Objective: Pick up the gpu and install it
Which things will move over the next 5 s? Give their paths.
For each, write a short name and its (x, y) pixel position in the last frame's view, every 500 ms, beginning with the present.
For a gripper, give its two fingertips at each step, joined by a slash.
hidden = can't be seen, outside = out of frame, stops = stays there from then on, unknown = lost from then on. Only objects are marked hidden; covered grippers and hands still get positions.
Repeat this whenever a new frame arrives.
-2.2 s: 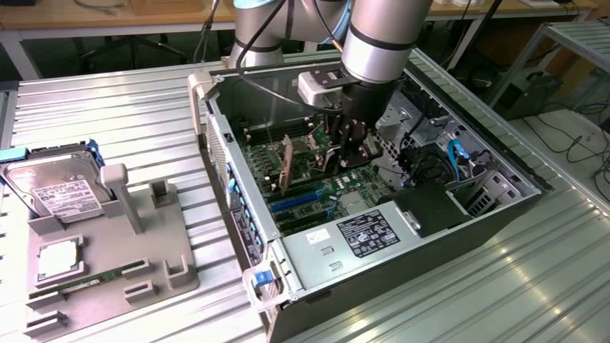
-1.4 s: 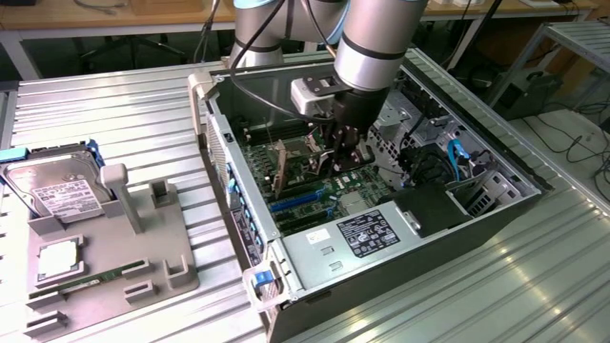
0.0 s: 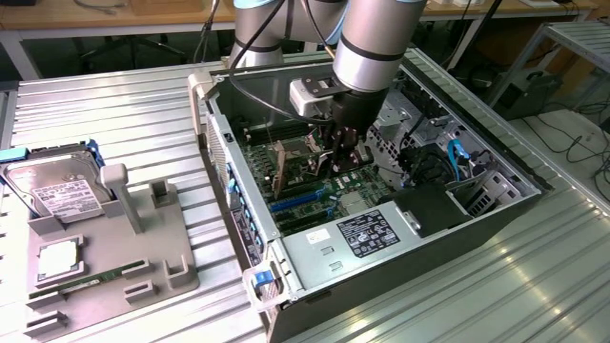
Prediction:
graphics card: (325, 166) (325, 166) (323, 167) (319, 170) (318, 171) (317, 172) (315, 173) (313, 175) (310, 177) (307, 178) (304, 180)
gripper: (328, 167)/(333, 175) (328, 167)/(333, 175) (325, 168)/(330, 176) (322, 170)/(327, 178) (321, 172)/(326, 180) (320, 173)/(324, 181) (318, 175)/(323, 183) (315, 177)/(320, 185) (312, 179)/(316, 187) (309, 181)/(314, 189) (306, 183)/(311, 191)

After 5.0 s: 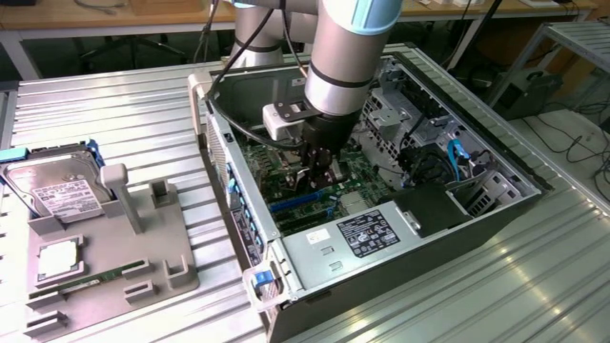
graphics card: (304, 180) (302, 183) (300, 185) (298, 186) (298, 187) (298, 189) stops
gripper: (306, 183)/(311, 191) (304, 185)/(309, 193) (303, 186)/(308, 194) (301, 187)/(306, 196) (301, 189)/(305, 197) (300, 191)/(305, 199) (300, 192)/(305, 200) stops

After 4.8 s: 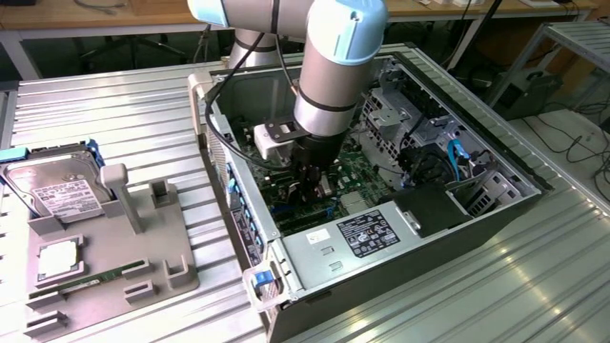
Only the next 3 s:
gripper: (299, 196)/(303, 204) (299, 196)/(303, 204) (298, 193)/(305, 204) (301, 183)/(307, 195) (303, 174)/(310, 186) (305, 170)/(311, 180) (308, 175)/(308, 175)

